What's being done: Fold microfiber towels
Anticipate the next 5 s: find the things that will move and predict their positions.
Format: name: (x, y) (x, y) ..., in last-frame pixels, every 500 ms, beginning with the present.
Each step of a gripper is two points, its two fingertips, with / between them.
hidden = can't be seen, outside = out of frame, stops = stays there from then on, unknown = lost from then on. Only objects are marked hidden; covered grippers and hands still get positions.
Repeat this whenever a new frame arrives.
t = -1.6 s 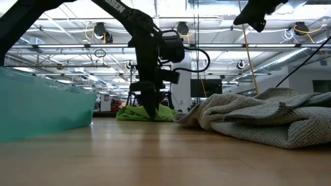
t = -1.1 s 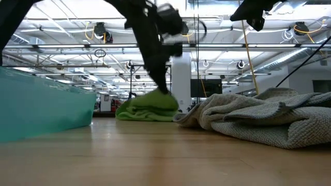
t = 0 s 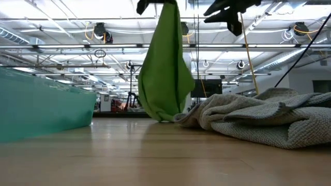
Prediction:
green microfiber towel: (164, 71) (164, 70) (163, 70) (162, 69) (163, 66) (166, 59) (164, 54) (160, 68) (157, 78) (152, 87) (148, 97)
robot's left gripper: (175, 3)/(175, 3) outside (170, 0)/outside (170, 0)/outside outside outside (144, 1)/(144, 1) (133, 22)/(133, 21) (144, 34)/(144, 33) (120, 34)/(120, 34) (93, 76)/(93, 75)
robot's right gripper: (203, 16)/(205, 21) (184, 18)/(187, 30) (183, 41)/(188, 50) (177, 74)/(182, 77) (179, 56)/(179, 56) (183, 11)/(183, 11) (188, 12)/(188, 12) (198, 23)/(198, 23) (181, 27)/(181, 27) (186, 25)/(186, 25) (200, 66)/(200, 66)

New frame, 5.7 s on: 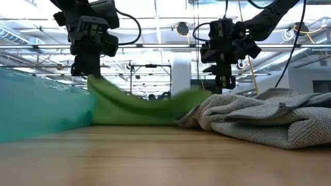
green microfiber towel: (149, 110) (147, 117) (147, 117) (147, 117) (147, 117) (147, 115) (147, 110) (148, 111) (148, 111) (149, 111) (151, 110)
robot's left gripper: (96, 81)/(98, 77) (100, 76)/(107, 65) (134, 76)/(140, 70) (150, 102)/(153, 99) (154, 115)/(156, 115) (151, 113)/(151, 113) (156, 83)/(156, 83) (149, 94)/(149, 94) (149, 96)/(149, 96) (151, 96)/(151, 96) (137, 87)/(140, 81)
robot's right gripper: (202, 60)/(204, 71) (184, 71)/(188, 77) (179, 88)/(186, 96) (193, 89)/(203, 97) (196, 87)/(206, 94) (192, 85)/(201, 92) (183, 84)/(192, 92) (178, 99)/(187, 107) (173, 110)/(182, 118) (174, 109)/(175, 110) (174, 96)/(174, 96)

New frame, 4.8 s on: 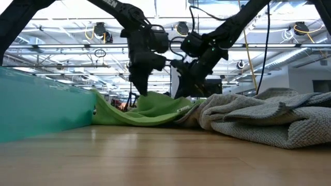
green microfiber towel: (149, 111) (153, 108) (158, 106) (160, 105) stops
robot's left gripper: (143, 96)/(144, 94) (137, 74)/(140, 66) (142, 80)/(144, 67) (162, 79)/(164, 73) (168, 73)/(168, 73) (173, 72)/(173, 72) (174, 73)/(173, 73) (173, 75)/(173, 75) (163, 84)/(163, 83) (165, 83)/(165, 82) (165, 82)/(165, 82)
robot's right gripper: (176, 101)/(176, 101) (171, 93)/(171, 93) (169, 75)/(169, 75) (171, 77)/(171, 77) (172, 65)/(175, 71) (174, 60)/(175, 71) (170, 59)/(170, 72) (169, 63)/(168, 69) (167, 65)/(167, 65) (167, 64)/(168, 70) (166, 68)/(167, 72)

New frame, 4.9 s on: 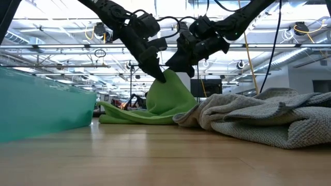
robot's left gripper: (165, 82)/(165, 82) (165, 82)/(166, 82) (149, 83)/(150, 81) (135, 102)/(136, 100) (149, 104)/(144, 106) (149, 109)/(145, 110) (137, 104)/(137, 104) (136, 96)/(136, 95) (127, 100)/(130, 96) (117, 107)/(116, 106) (122, 106)/(119, 103)
robot's right gripper: (165, 66)/(167, 71) (168, 71)/(168, 72) (172, 69)/(172, 69) (173, 67)/(173, 67) (176, 69)/(176, 69) (176, 69)/(176, 69) (176, 70)/(176, 70) (180, 76)/(180, 76) stops

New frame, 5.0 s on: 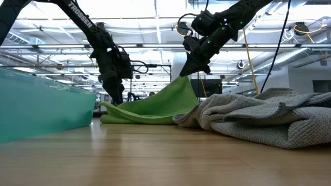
robot's left gripper: (122, 106)/(119, 103) (121, 109)/(117, 107) (117, 112)/(114, 110) (111, 111)/(108, 109) (115, 113)/(111, 111) (113, 113)/(113, 113) (113, 102)/(111, 101) (121, 110)/(110, 108) (116, 116)/(111, 115) stops

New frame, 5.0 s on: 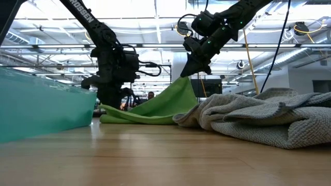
green microfiber towel: (161, 108) (161, 108) (160, 106) (154, 96) (154, 91) (153, 94) (153, 95) (153, 95) (151, 100) (149, 103) (149, 103)
robot's left gripper: (116, 115)/(112, 115) (114, 119)/(109, 119) (107, 115)/(107, 115) (112, 55)/(112, 55) (126, 46)/(127, 46) (128, 57)/(128, 57) (114, 76)/(114, 76) (127, 62)/(127, 62) (122, 75)/(123, 75) (118, 88)/(118, 88) (121, 83)/(121, 83)
robot's right gripper: (182, 77)/(182, 77) (182, 77)/(182, 77) (182, 77)/(182, 77) (181, 55)/(181, 55) (180, 49)/(180, 49) (182, 61)/(182, 61) (176, 69)/(176, 69) (185, 73)/(185, 73) (181, 72)/(181, 72) (180, 82)/(180, 82) (181, 81)/(181, 81)

